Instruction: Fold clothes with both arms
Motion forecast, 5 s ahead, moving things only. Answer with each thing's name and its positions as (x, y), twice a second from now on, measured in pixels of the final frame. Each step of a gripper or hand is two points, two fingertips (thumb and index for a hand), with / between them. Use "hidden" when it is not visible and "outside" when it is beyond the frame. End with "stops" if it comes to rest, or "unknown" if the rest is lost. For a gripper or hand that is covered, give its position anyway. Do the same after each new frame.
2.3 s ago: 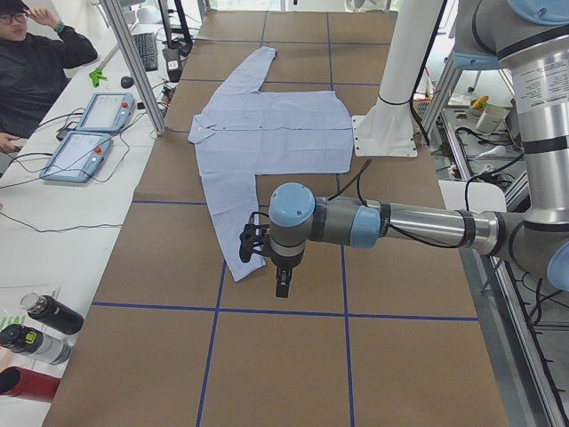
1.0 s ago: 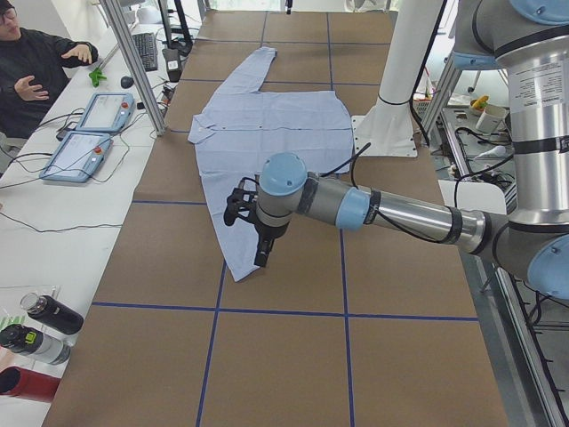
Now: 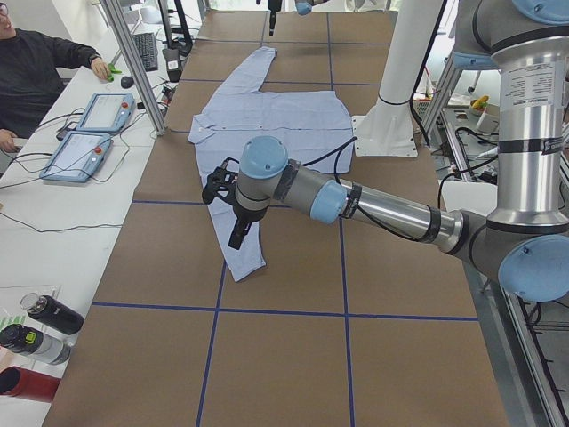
hand on the right: (98, 75)/(106, 78) (103, 73)/(111, 76) (106, 71)/(116, 74) (109, 69)/(118, 72) (111, 67)/(121, 70) stops
robot's right gripper: (271, 36)/(272, 30) (268, 46)/(270, 41) (269, 53)/(271, 48) (270, 54)/(272, 49) (272, 53)/(274, 49) (272, 53)/(274, 49) (272, 53)/(272, 52) (262, 52)/(262, 52) (245, 59)/(245, 59) (238, 75)/(238, 75) (230, 91)/(230, 91)

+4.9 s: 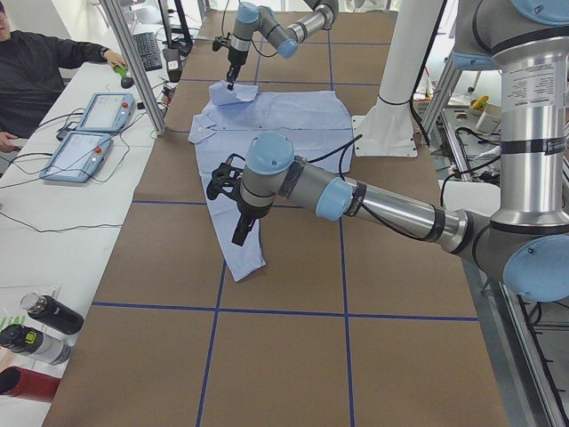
robot's right gripper: (230, 89)/(230, 89) (232, 108)/(232, 108) (244, 125)/(244, 124) (245, 141)/(247, 133) (238, 136)/(241, 123) (231, 128)/(234, 119) (235, 132)/(239, 124) (239, 138)/(245, 131) (239, 144)/(245, 137) (236, 155)/(242, 149) (234, 156)/(240, 146)

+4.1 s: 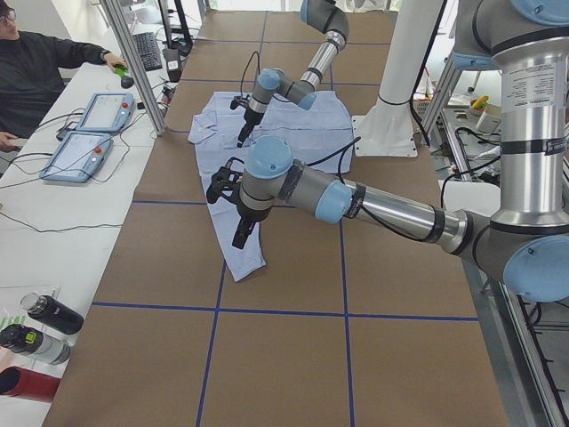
hand on the right: (114, 70)/(124, 68) (114, 70)/(124, 68) (114, 70)/(124, 68) (114, 70)/(124, 68) (114, 70)/(124, 68) (114, 70)/(124, 68) (112, 68)/(123, 64) (91, 60)/(99, 54) (52, 47)/(53, 40) (13, 35)/(7, 26) (12, 35)/(6, 26)
robot's left gripper: (240, 243)/(253, 215) (242, 245)/(255, 217) (236, 248)/(250, 220) (217, 272)/(232, 245) (226, 268)/(238, 243) (239, 273)/(246, 248) (249, 271)/(254, 248) (253, 272)/(256, 252) (254, 269)/(256, 257) (254, 258)/(254, 257) (251, 225)/(251, 225)
robot's right gripper: (239, 146)/(245, 139) (236, 157)/(241, 150) (232, 150)/(238, 140) (219, 101)/(224, 90) (225, 56)/(225, 47) (235, 42)/(233, 33) stops

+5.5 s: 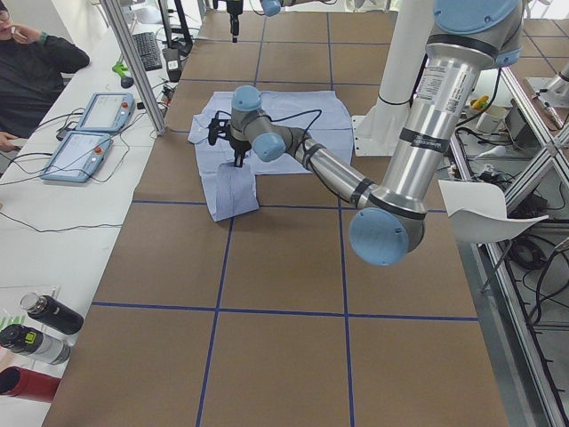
robot's left gripper: (239, 166)/(239, 165) (246, 127)/(246, 126) (242, 102)/(242, 102) (251, 98)/(251, 98) (261, 103)/(261, 102) (272, 100)/(271, 94) (276, 98)/(274, 82) (278, 105)/(278, 89) (290, 125)/(291, 107) (306, 142)/(307, 124) (330, 160)/(329, 142)
robot's right gripper: (235, 43)/(233, 34) (235, 44)/(233, 35) (235, 44)/(233, 35) (235, 44)/(233, 36) (236, 45)/(234, 37) (236, 47)/(235, 38) (237, 49)/(236, 41) (250, 61)/(251, 52) (281, 71)/(282, 62) (307, 79)/(309, 71) (314, 80)/(315, 72)

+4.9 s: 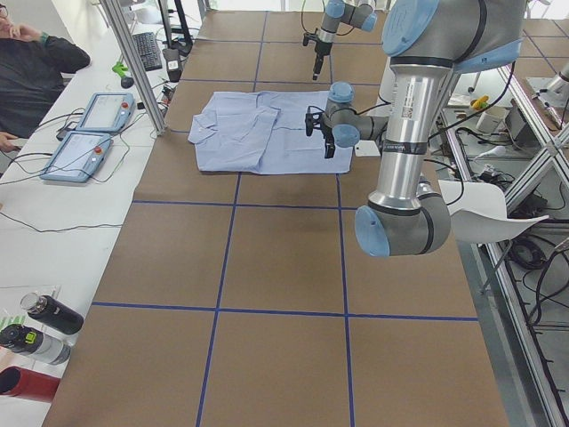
hand on the right: (12, 34)/(10, 26) (12, 34)/(8, 25) (12, 34)/(7, 25) (13, 34)/(8, 25) (14, 34)/(9, 24) (14, 34)/(11, 24) (15, 33)/(12, 25) (16, 31)/(13, 23) (20, 21)/(17, 16) stops
robot's left gripper: (327, 158)/(326, 140) (346, 168)/(344, 150) (350, 172)/(348, 157) (350, 173)/(348, 161) (348, 173)/(346, 163) (345, 173)/(343, 165) stops

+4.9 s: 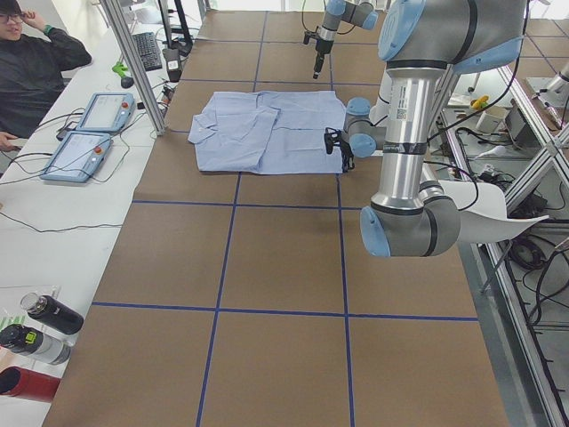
robot's right gripper: (315, 79)/(315, 71) (314, 79)/(315, 71) (314, 79)/(315, 71) (314, 79)/(315, 71) (315, 79)/(315, 71) (317, 78)/(318, 70) (322, 86)/(325, 80) (328, 90)/(330, 88) stops

